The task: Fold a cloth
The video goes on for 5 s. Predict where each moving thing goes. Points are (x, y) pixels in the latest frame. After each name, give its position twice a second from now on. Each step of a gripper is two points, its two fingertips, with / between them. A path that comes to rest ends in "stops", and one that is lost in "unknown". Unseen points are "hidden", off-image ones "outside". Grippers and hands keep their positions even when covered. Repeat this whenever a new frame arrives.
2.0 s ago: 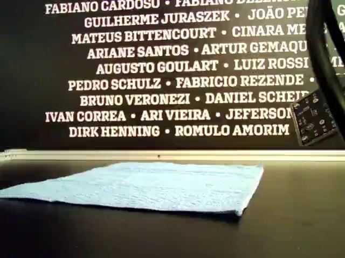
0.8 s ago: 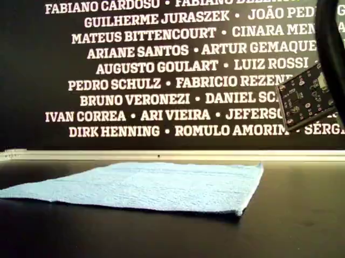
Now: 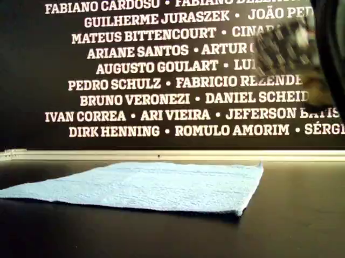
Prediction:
right gripper: (303, 112)/(305, 105) (284, 114)/(286, 99) (264, 115)/(268, 94) (218, 148)/(218, 132) (216, 144)/(216, 126) (223, 182)/(217, 157) (226, 212)/(212, 182) (220, 217)/(206, 191) (226, 218)/(215, 190) (224, 214)/(215, 187) (224, 214)/(216, 194)

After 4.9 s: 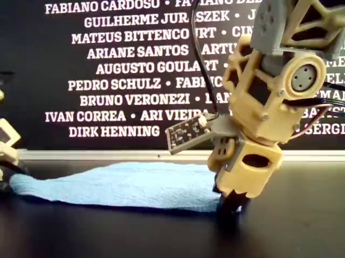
light blue cloth: (154, 187) (154, 187) (147, 188) (139, 182) (132, 166) (135, 163) (140, 167) (139, 168) (138, 168) (140, 171) (141, 173)
left gripper: (11, 193)/(29, 176) (11, 191)/(15, 185) outside outside (13, 143)/(17, 138) (29, 147)/(33, 143) (52, 147)/(57, 143) (59, 147)/(65, 141) (66, 147)/(74, 138) (70, 148)/(77, 135) (31, 68)/(36, 60)
right gripper: (224, 214)/(215, 191) (223, 213)/(220, 206) (229, 212)/(225, 206) (232, 194)/(229, 189) (234, 150)/(231, 146) (231, 135)/(229, 132) (224, 142)/(222, 139) (228, 139)/(223, 137) (233, 136)/(224, 135) (238, 134)/(229, 133) (245, 63)/(237, 62)

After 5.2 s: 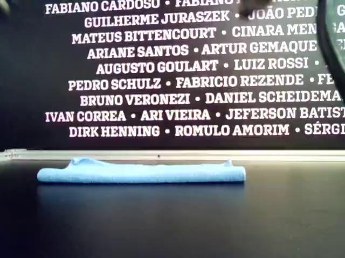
left gripper: (5, 15)/(9, 10) outside outside outside outside outside (0, 188)/(7, 152) (5, 188)/(24, 160) (22, 187)/(40, 160) (39, 185)/(56, 161) (46, 183)/(70, 163)
right gripper: (248, 15)/(241, 15) outside outside outside (329, 106)/(322, 99) (312, 140)/(304, 126) (291, 183)/(281, 160) (258, 192)/(249, 168) (249, 187)/(241, 166) (239, 182)/(232, 163) (239, 181)/(232, 163)

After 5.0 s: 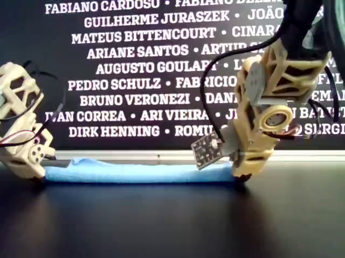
light blue cloth: (141, 173) (141, 173) (142, 173) (144, 171) (142, 168) (139, 179) (139, 185) (138, 188) stops
left gripper: (46, 183)/(70, 163) (46, 183)/(60, 173) (47, 182)/(49, 178) (42, 178)/(45, 174) (25, 164)/(29, 160) (11, 189)/(14, 183) (6, 196)/(10, 190) (3, 181)/(13, 168) outside outside outside
right gripper: (239, 181)/(232, 163) (241, 181)/(235, 170) (241, 180)/(238, 174) (245, 171)/(243, 167) (252, 163)/(250, 159) (263, 172)/(261, 167) (270, 192)/(267, 186) (275, 171)/(269, 158) (289, 140)/(282, 126) (310, 109)/(304, 101) (312, 122)/(307, 115)

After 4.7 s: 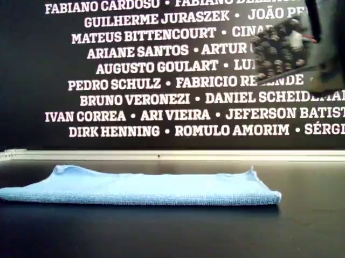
light blue cloth: (139, 188) (139, 188) (139, 188) (139, 188) (139, 188) (146, 189) (154, 190) (143, 185) (126, 180) (110, 175) (102, 181)
right gripper: (318, 97)/(313, 90) (308, 139)/(302, 132) (275, 191)/(266, 163) (264, 203)/(254, 177) (259, 204)/(250, 180) (272, 198)/(264, 183) (284, 192)/(279, 185) (223, 158)/(219, 153) (147, 131)/(143, 128) (88, 129)/(84, 126) (63, 156)/(59, 152)

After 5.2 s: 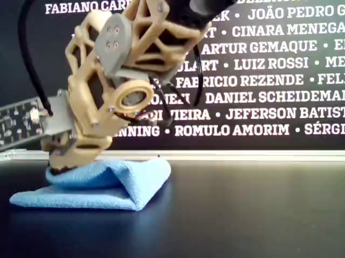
right gripper: (57, 174)/(53, 169) (57, 174)/(48, 157) (134, 140)/(127, 128) (212, 106)/(207, 98) (282, 80)/(279, 75) (327, 11)/(322, 8) outside outside outside outside outside

